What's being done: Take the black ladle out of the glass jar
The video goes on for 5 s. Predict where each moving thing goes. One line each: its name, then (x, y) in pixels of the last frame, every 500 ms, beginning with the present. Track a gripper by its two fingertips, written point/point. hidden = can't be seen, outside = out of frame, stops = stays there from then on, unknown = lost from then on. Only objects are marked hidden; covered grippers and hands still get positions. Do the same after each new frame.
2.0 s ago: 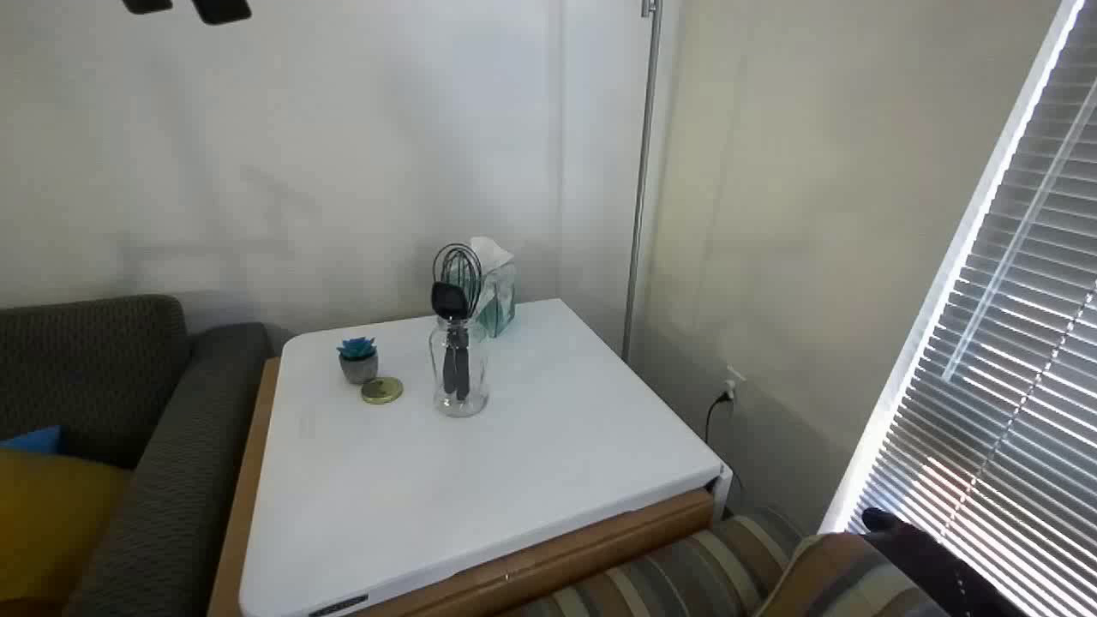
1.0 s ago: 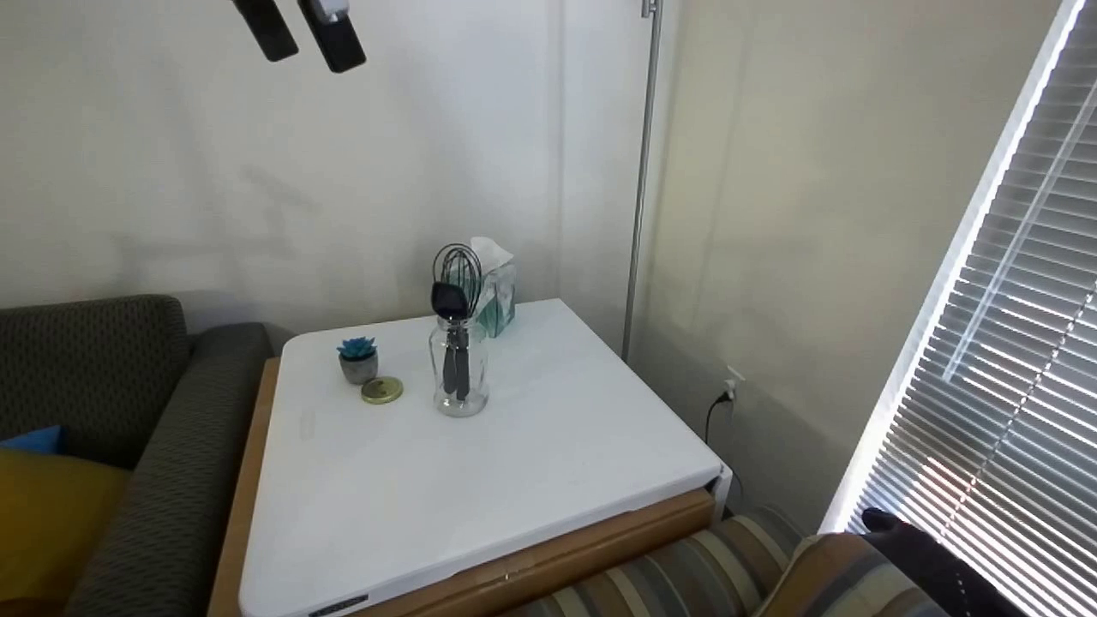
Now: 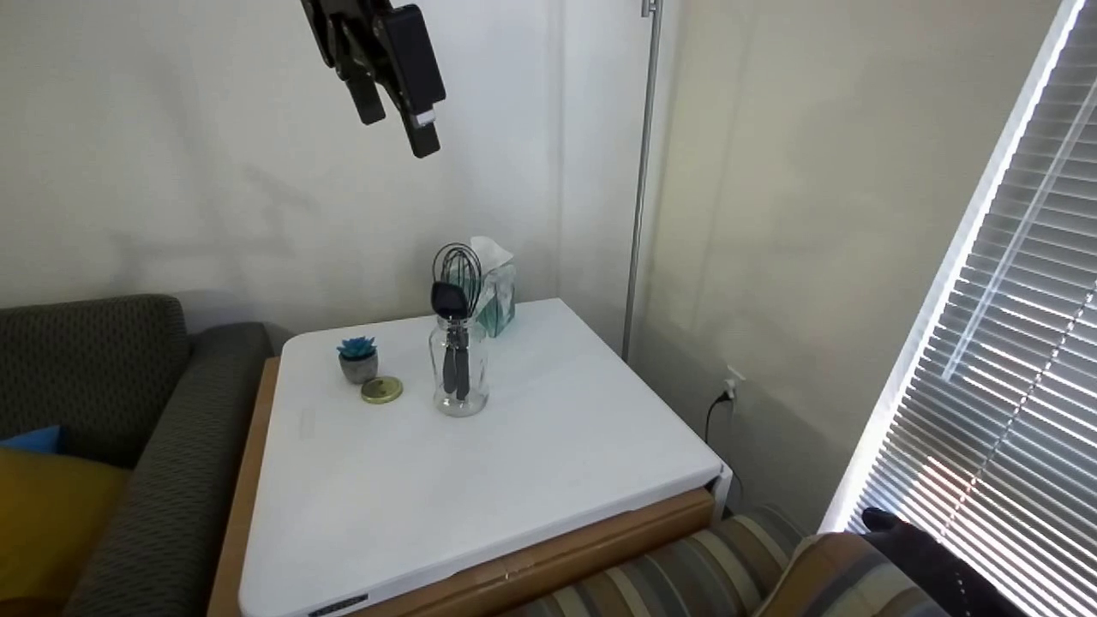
gripper: (426, 151)/(376, 121) (436, 202)/(404, 172) (470, 256)/(456, 218) (465, 262)/(455, 223) (433, 310)/(446, 269) (450, 303)/(466, 258) (459, 308)/(474, 261) (459, 304)/(472, 258) (456, 298)/(467, 252) (448, 299)/(461, 252) (440, 304)/(455, 257)

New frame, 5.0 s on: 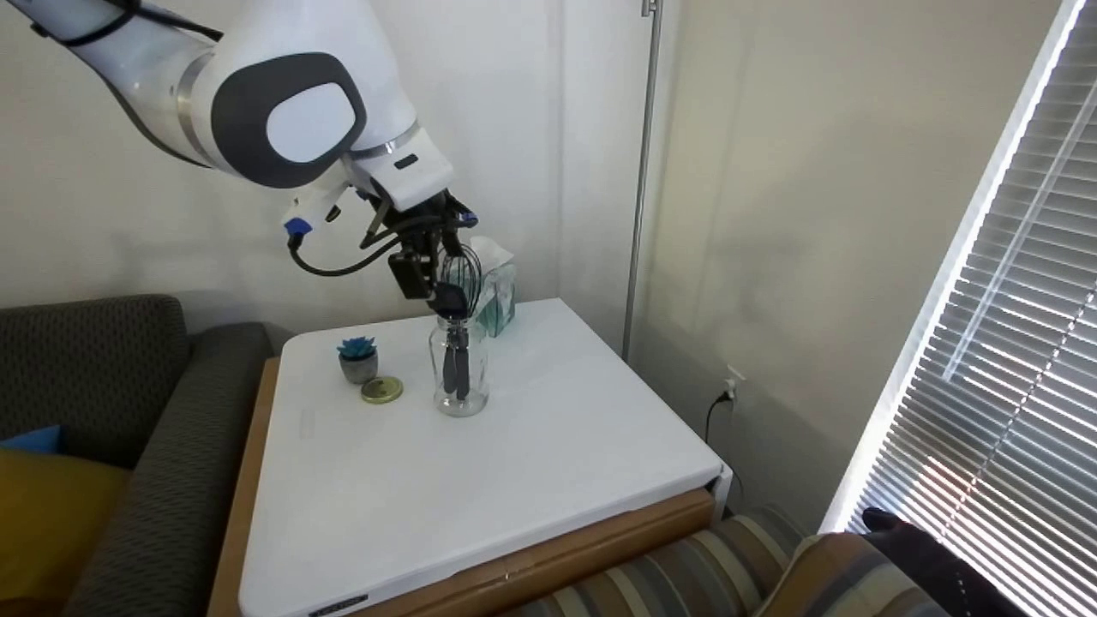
black ladle: (454, 336) (454, 336) (454, 336) (454, 335) (455, 333) (460, 325) (464, 321) (470, 316) (476, 308) (484, 289) (485, 259)
glass jar: (458, 365) (458, 365) (458, 365) (457, 365) (456, 365) (457, 368) (460, 366) (466, 366) (473, 366) (481, 363) (485, 363)
gripper: (440, 304)/(455, 257) (446, 306)/(457, 273) (443, 311)/(454, 282) (445, 311)/(451, 294) (448, 312)/(453, 297) (459, 284)/(460, 280) (462, 275)/(463, 271) (472, 270)/(472, 266) (477, 261)/(477, 258) (483, 243)/(484, 239) (481, 211)/(482, 207)

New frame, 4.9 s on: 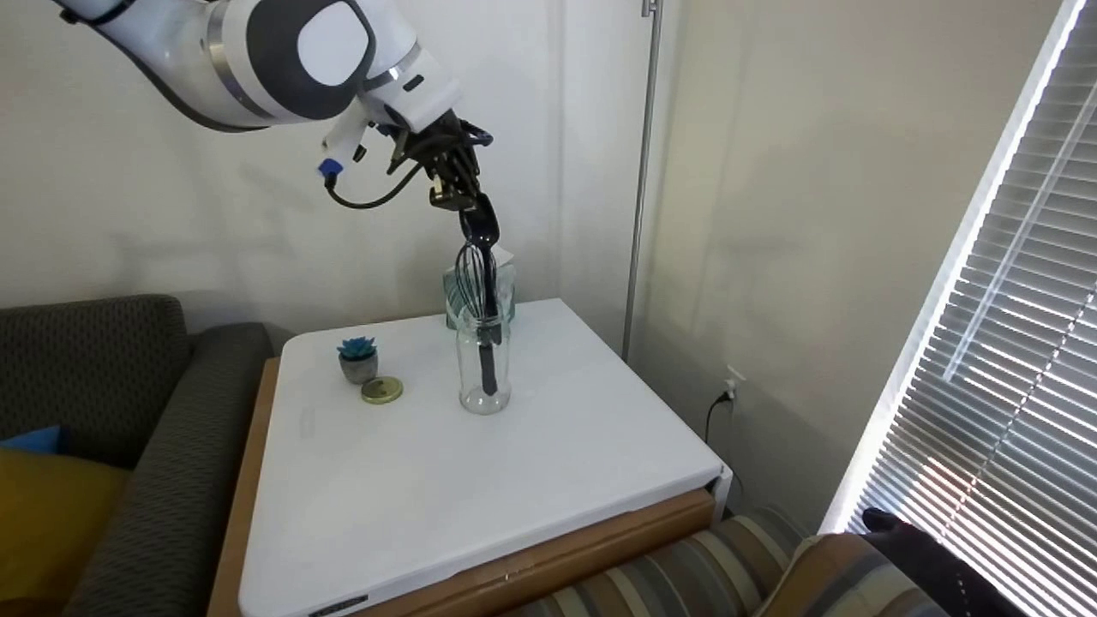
black ladle: (485, 264) (488, 232) (493, 212) (502, 209) (511, 206) (447, 266) (405, 322) (397, 372) (406, 387) (422, 395) (440, 404)
gripper: (482, 215)/(483, 211) (482, 188)/(482, 184) (484, 160)/(484, 157) (491, 127)/(490, 124) (493, 147)/(493, 145) (430, 196)/(430, 194) (389, 263)/(389, 261) (378, 316)/(376, 314) (379, 345)/(377, 344) (396, 345)/(393, 344) (410, 362)/(408, 362)

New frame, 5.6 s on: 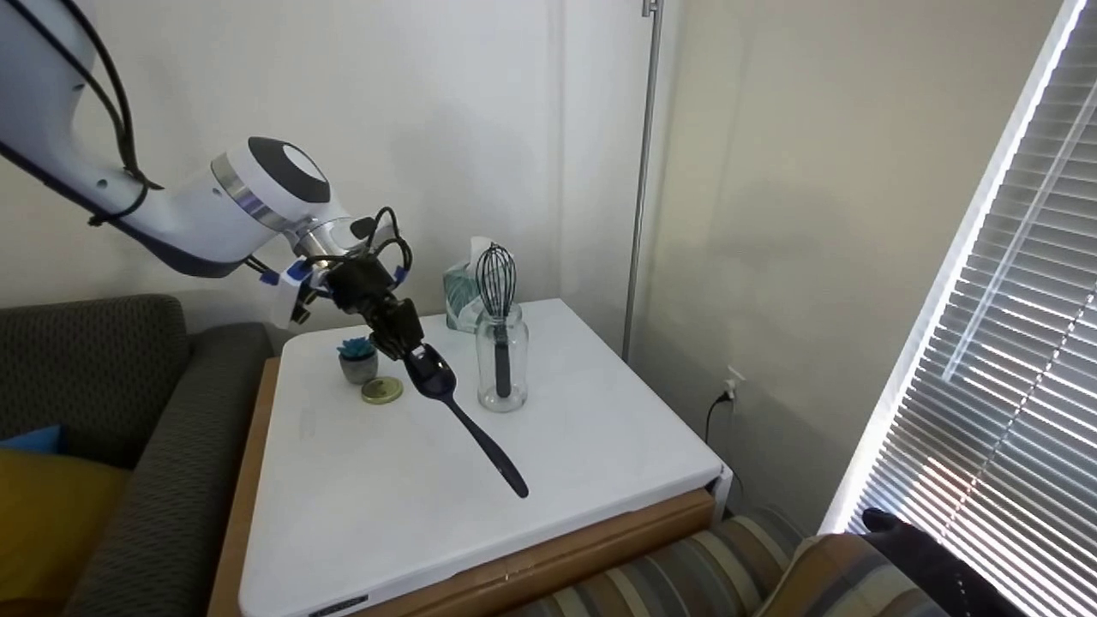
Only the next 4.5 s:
black ladle: (461, 415) (454, 409) (446, 416) (436, 420) (415, 468) (414, 482) (418, 495) stops
gripper: (426, 374)/(424, 376) (419, 374)/(418, 375) (413, 382)/(411, 384) (402, 385)/(400, 387) (380, 430)/(378, 432) (380, 446)/(377, 450) (400, 411)/(385, 423) (423, 366)/(396, 375) (418, 335)/(390, 337) (402, 307)/(376, 305)

